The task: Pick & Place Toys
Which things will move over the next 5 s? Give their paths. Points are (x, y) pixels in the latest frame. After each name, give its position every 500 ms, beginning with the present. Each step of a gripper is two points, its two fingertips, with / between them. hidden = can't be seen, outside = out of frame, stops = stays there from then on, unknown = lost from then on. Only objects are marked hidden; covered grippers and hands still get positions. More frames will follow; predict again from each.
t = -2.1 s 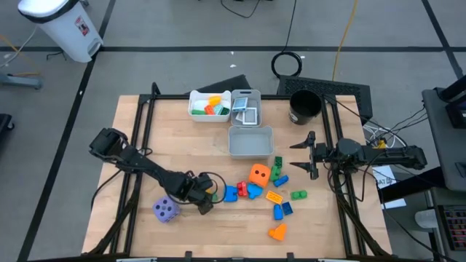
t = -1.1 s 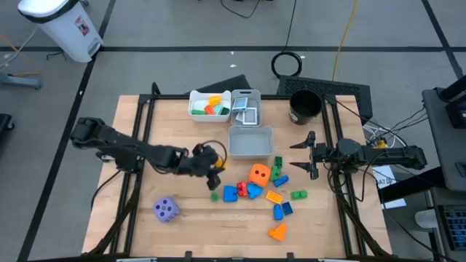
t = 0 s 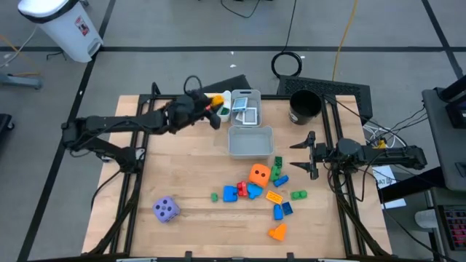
yellow rounded block: (216, 100) (209, 96) hidden hidden hidden hidden (209, 110) stops
long green brick: (299, 195) (299, 195) (299, 195) (299, 195) (299, 195) (299, 195) (299, 195) (299, 195) (299, 195) (289, 194) (279, 192)
robot's left gripper: (218, 98)/(223, 102) (206, 93)/(211, 95) (206, 104)/(212, 105) (205, 104)/(215, 107) (219, 108)/(229, 117) (227, 129)/(233, 144) (214, 137)/(217, 151) (211, 138)/(212, 150) (211, 142)/(212, 154) (211, 139)/(212, 152) (214, 143)/(216, 156)
robot's right gripper: (290, 162)/(289, 149) (290, 162)/(289, 149) (290, 162)/(289, 149) (290, 162)/(289, 149) (290, 162)/(289, 149) (291, 159)/(290, 148) (292, 158)/(290, 147) (302, 192)/(299, 179) (302, 202)/(298, 189) (301, 198)/(300, 194) (278, 193)/(277, 188)

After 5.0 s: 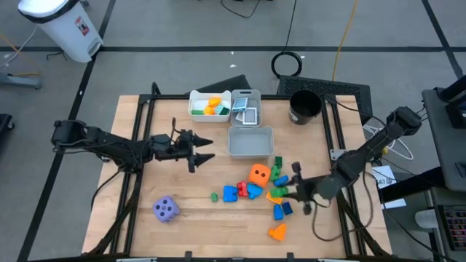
long green brick: (279, 192) (267, 176) (256, 157) (245, 138) (234, 118) hidden hidden (225, 103) stops
robot's left gripper: (214, 143)/(216, 156) (251, 161)/(249, 179) (263, 164)/(262, 181) (259, 164)/(259, 170) (233, 119)/(237, 124) (219, 100)/(223, 102) (214, 100)/(225, 106) (231, 117)/(238, 131) (217, 124)/(223, 136) stops
robot's right gripper: (278, 193)/(277, 188) (262, 175)/(261, 170) (261, 175)/(261, 170) (262, 174)/(262, 164) (276, 168)/(276, 152) (277, 168)/(277, 153) (277, 168)/(278, 153) (283, 180)/(282, 166) (289, 199)/(285, 186) (288, 217)/(281, 205) (286, 215)/(281, 205)

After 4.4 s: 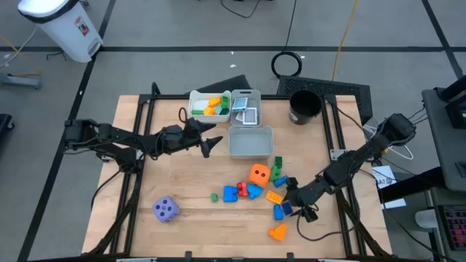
dark blue square brick: (287, 208) (284, 201) (281, 194) (277, 181) (273, 165) (268, 149) (267, 148) (249, 132) (205, 106) (202, 103) hidden
robot's left gripper: (217, 125)/(223, 137) (217, 126)/(223, 137) (217, 127)/(223, 136) (220, 131)/(225, 138) (252, 136)/(258, 151) (271, 139)/(278, 154) (273, 143)/(275, 146) (251, 124)/(254, 128) (208, 102)/(211, 103) (201, 100)/(209, 101) (211, 108)/(221, 111)
robot's right gripper: (288, 215)/(282, 203) (287, 216)/(281, 204) (287, 211)/(283, 203) (267, 171)/(268, 163) (267, 145)/(270, 137) (265, 150)/(267, 143) (264, 151)/(267, 143) (269, 155)/(272, 145) (273, 159)/(274, 148) (272, 157)/(274, 146) (278, 158)/(279, 148)

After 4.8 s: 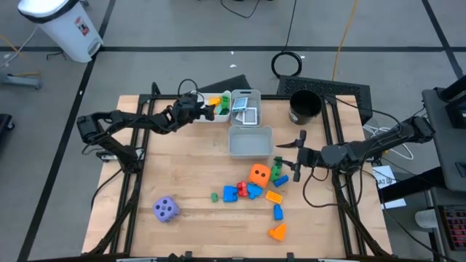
narrow blue brick: (281, 180) (281, 182) (281, 183) (281, 183) (282, 183) (284, 187) (292, 197) (293, 200) (288, 193) (286, 193) (283, 187)
dark green square brick: (278, 162) hidden hidden hidden (281, 172) (279, 181) stops
green number four block: (275, 173) (274, 176) (273, 179) (273, 181) (273, 181) (269, 189) stops
robot's left gripper: (206, 103)/(216, 105) (216, 111)/(225, 115) (217, 111)/(226, 116) stops
robot's right gripper: (275, 156)/(277, 146) (280, 163)/(281, 154) (277, 172)/(278, 165) (273, 181)/(271, 175) (280, 163)/(281, 153) (282, 181)/(281, 173) (288, 194)/(285, 185) (296, 205)/(292, 198) (292, 198)/(288, 190) (287, 198)/(285, 191) (287, 194)/(286, 192)

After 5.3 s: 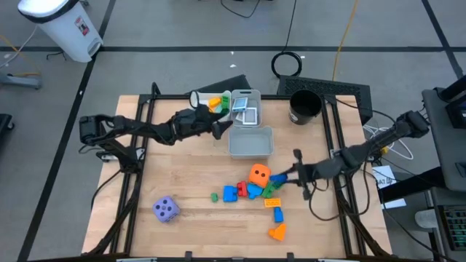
narrow blue brick: (278, 178) (271, 170) (264, 161) (261, 151) (258, 141) (245, 128) (219, 111) (212, 106) (217, 108) stops
robot's left gripper: (227, 115)/(234, 122) (236, 119)/(243, 132) (256, 145)/(258, 164) (263, 149)/(265, 165) (265, 153)/(265, 158) (248, 128)/(249, 132) (218, 106)/(222, 108) (211, 107)/(218, 110) (212, 109)/(223, 113) stops
robot's right gripper: (279, 179)/(279, 176) (266, 161)/(266, 158) (264, 163)/(264, 160) (265, 163)/(264, 160) (265, 163)/(264, 158) (275, 163)/(274, 153) (274, 163)/(273, 153) (273, 163)/(272, 153) (274, 165)/(273, 155) (281, 186)/(278, 177) (281, 190)/(277, 177)

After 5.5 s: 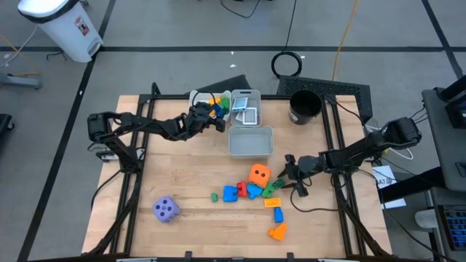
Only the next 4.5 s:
dark green square brick: (279, 183) (278, 182) (275, 167) (264, 148) (264, 143) (261, 135) hidden (201, 102) hidden hidden
robot's left gripper: (214, 109)/(225, 114) (216, 109)/(226, 114) (233, 117)/(238, 126) (255, 133)/(259, 143) (262, 135)/(266, 144) (263, 138)/(264, 142) (239, 113)/(242, 116) (203, 104)/(207, 104) (199, 104)/(207, 105) (209, 105)/(217, 108)
robot's right gripper: (279, 187)/(276, 178) (279, 183)/(278, 178) (275, 168)/(275, 163) (266, 149)/(267, 144) (265, 144)/(267, 139) (265, 145)/(268, 139) (269, 150)/(272, 141) stops

